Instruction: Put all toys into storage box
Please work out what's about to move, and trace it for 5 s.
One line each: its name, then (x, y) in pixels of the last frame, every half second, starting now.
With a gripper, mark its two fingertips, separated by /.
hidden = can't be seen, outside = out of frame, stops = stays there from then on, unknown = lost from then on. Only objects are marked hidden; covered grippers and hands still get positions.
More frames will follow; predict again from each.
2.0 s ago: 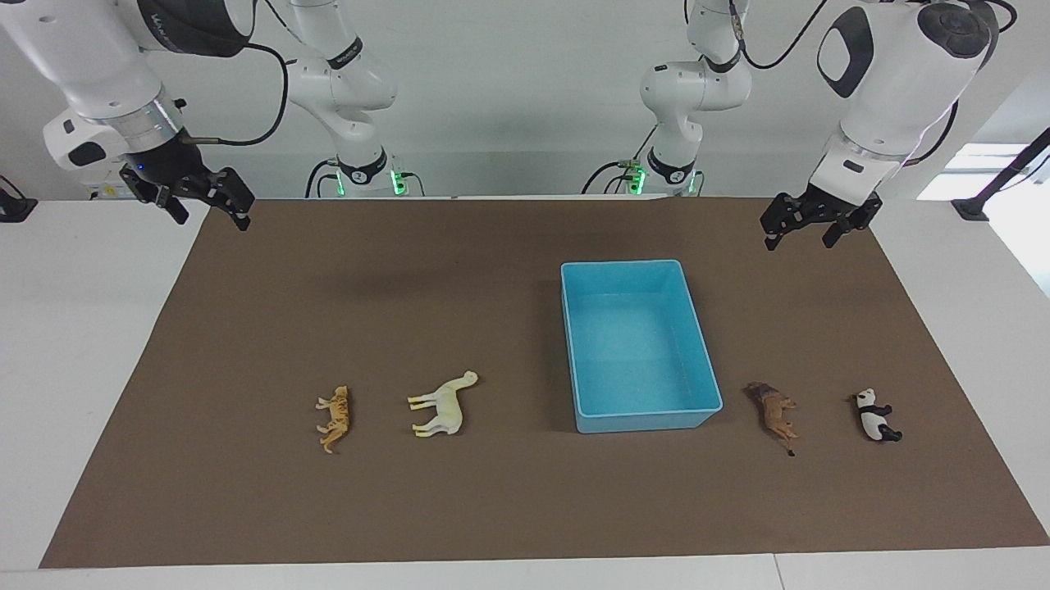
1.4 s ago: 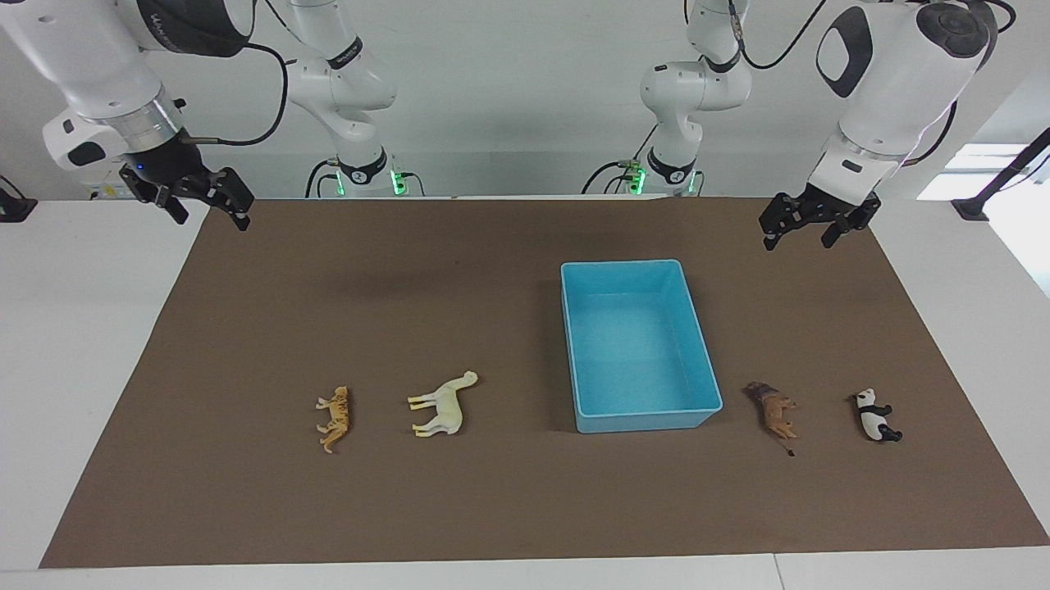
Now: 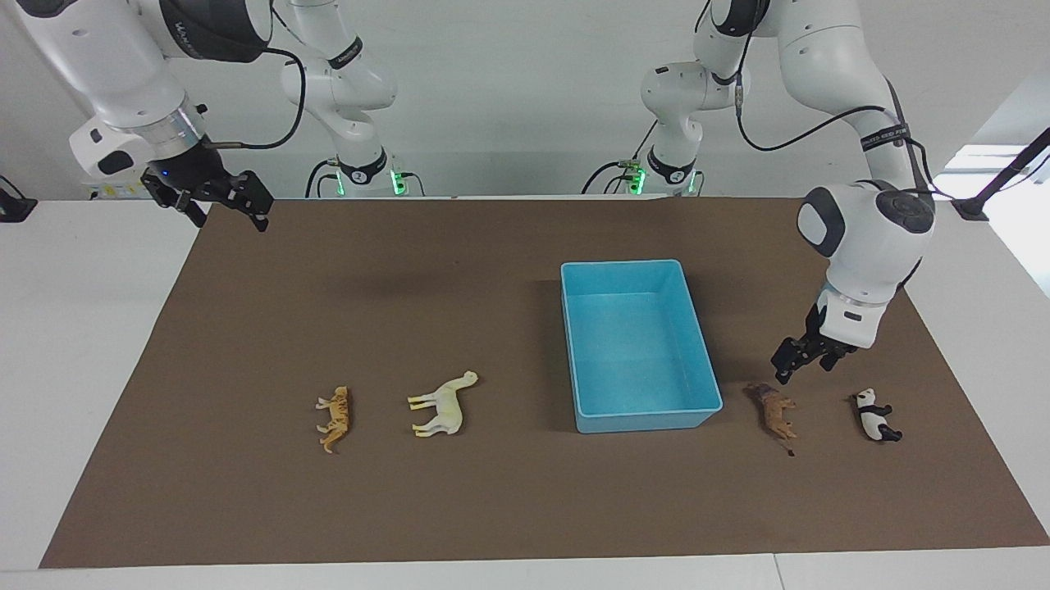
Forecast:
brown toy lion: (774, 411) (774, 411) (774, 411) (779, 409) (788, 391) (686, 342) (606, 327) (604, 316) stops
orange toy tiger: (335, 418) (335, 418) (335, 418) (335, 418) (335, 418) (334, 418) (329, 421) (346, 412) (490, 355) (604, 329) (641, 336)
robot's left gripper: (788, 378)/(828, 366) (769, 406)/(805, 390) (755, 401)/(787, 387) (765, 397)/(780, 390) (777, 376)/(792, 366) (666, 330)/(682, 321) (619, 320)/(649, 306) (739, 320)/(782, 299) (889, 366)/(940, 352) (875, 415)/(923, 404) (877, 420)/(922, 409)
robot's right gripper: (203, 223)/(261, 227) (230, 286)/(285, 289) (271, 357)/(323, 357) (303, 395)/(353, 393) (306, 408)/(356, 405) (309, 416)/(358, 413) (328, 420)/(346, 419) (337, 410)/(355, 409) (475, 354)/(495, 351) (606, 331)/(623, 326) (637, 322)/(657, 316)

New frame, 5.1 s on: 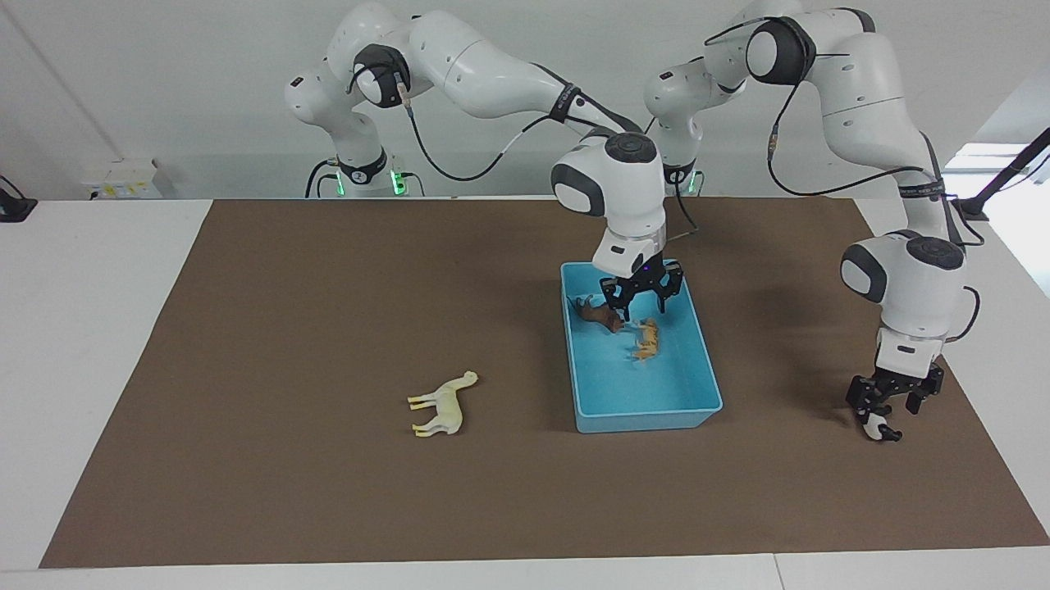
cream toy llama: (443, 405) (443, 405) (443, 405) (443, 405) (443, 405) (443, 405) (443, 406) (437, 412) (484, 394) (591, 367) (639, 325)
black and white toy panda: (876, 416) (876, 418) (878, 422) (880, 423) (779, 357) (648, 350) (605, 345) stops
robot's left gripper: (870, 420)/(915, 409) (862, 418)/(902, 409) (863, 420)/(890, 415) (868, 421)/(895, 414) (783, 354)/(806, 343) (635, 336)/(660, 322) (669, 315)/(705, 294) (738, 258)/(786, 249) (751, 255)/(799, 247) (759, 244)/(808, 241) (752, 244)/(803, 241)
robot's right gripper: (629, 320)/(660, 312) (566, 332)/(617, 333) (438, 382)/(489, 395) (406, 408)/(455, 415) (409, 401)/(457, 400) (413, 409)/(461, 402) (419, 414)/(466, 406) (432, 416)/(453, 413) (466, 399)/(490, 395) (589, 370)/(611, 363) (635, 327)/(656, 323)

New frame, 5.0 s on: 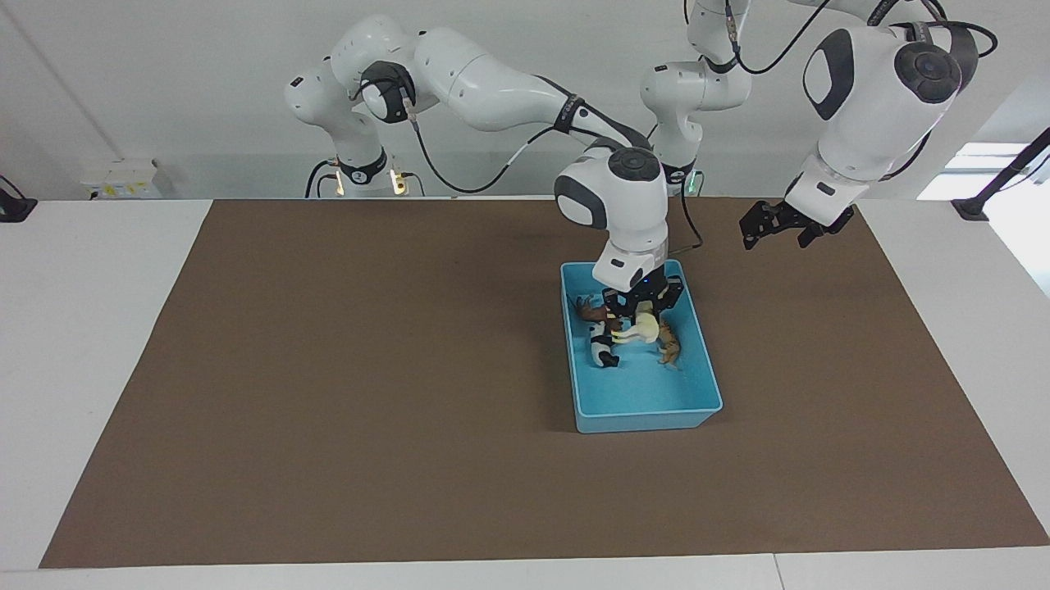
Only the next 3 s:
cream toy llama: (640, 325) (635, 349) stops
robot's right gripper: (635, 327)/(655, 323) (604, 337)/(649, 335) (492, 364)/(549, 367) (304, 359)/(366, 358) (246, 286)/(305, 289) (229, 244)/(289, 243) (204, 237)/(265, 238)

